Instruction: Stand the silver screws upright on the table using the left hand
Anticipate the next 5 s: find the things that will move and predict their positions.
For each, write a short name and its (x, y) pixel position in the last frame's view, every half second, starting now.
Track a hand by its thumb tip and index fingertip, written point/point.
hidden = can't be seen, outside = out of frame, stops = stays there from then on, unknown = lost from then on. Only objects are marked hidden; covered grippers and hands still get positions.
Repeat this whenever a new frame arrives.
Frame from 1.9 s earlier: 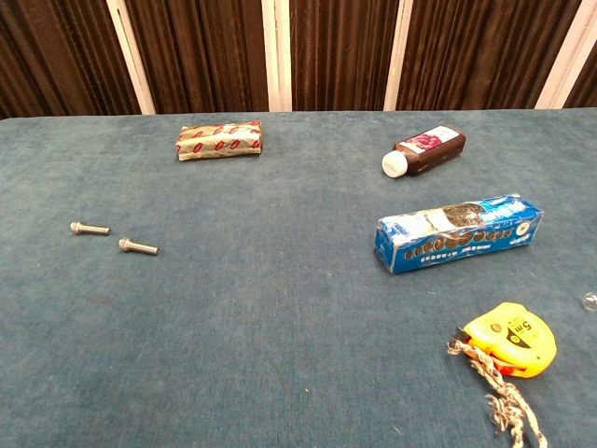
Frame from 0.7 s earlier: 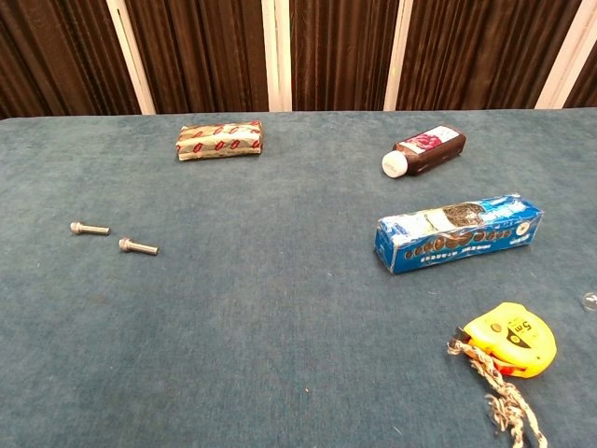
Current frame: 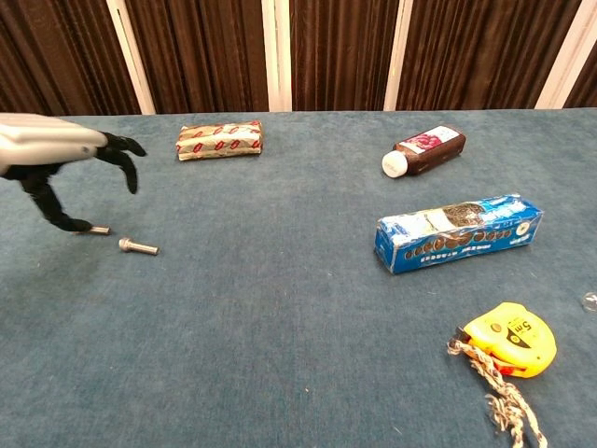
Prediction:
silver screw: (138, 246) (138, 246) (138, 246) (138, 246) (138, 246) (139, 246) (144, 238) (151, 231) (166, 234) (168, 243) (162, 252)
left robot hand: (91, 226)/(133, 191) (134, 249)/(159, 226) (150, 257)/(166, 238) (151, 257)/(162, 241) (150, 255)/(160, 242) (151, 255)/(158, 245) (153, 245)/(158, 235) (156, 232)/(159, 221) (167, 231)/(167, 221) (167, 238)/(167, 228) (159, 246)/(167, 235)

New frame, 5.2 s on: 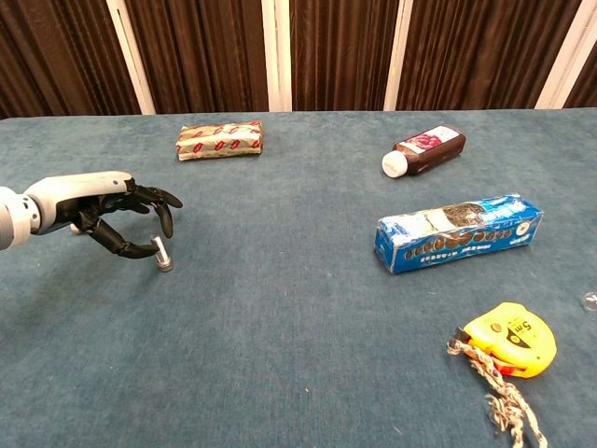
silver screw: (90, 229) (90, 229) (90, 229) (90, 229) (90, 229) (90, 229) (90, 229) (91, 228) (96, 226) (132, 212) (139, 207)
left robot hand: (157, 248)/(169, 236) (134, 214)/(152, 196) (94, 193)/(112, 172) (53, 214)/(68, 195) (88, 226)/(101, 208) (99, 232)/(109, 216) (103, 237)/(109, 223) (102, 237)/(105, 228) (106, 232)/(109, 223) (129, 211)/(131, 200) (136, 203)/(135, 192)

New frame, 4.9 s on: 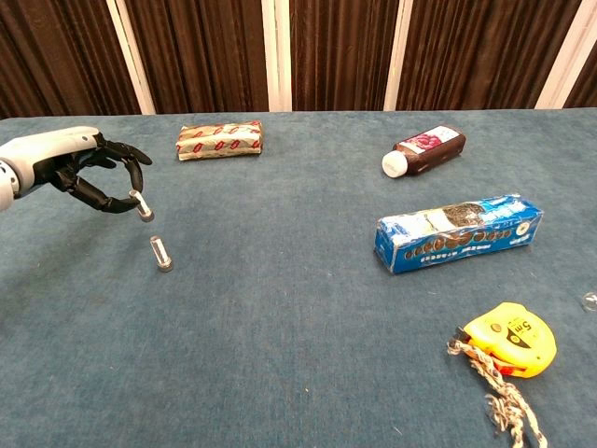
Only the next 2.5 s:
silver screw: (142, 206) (129, 210) (130, 223) stops
left robot hand: (138, 202)/(137, 191) (127, 206)/(126, 197) (128, 219)/(126, 210) (123, 215)/(130, 198) (123, 214)/(141, 183) outside

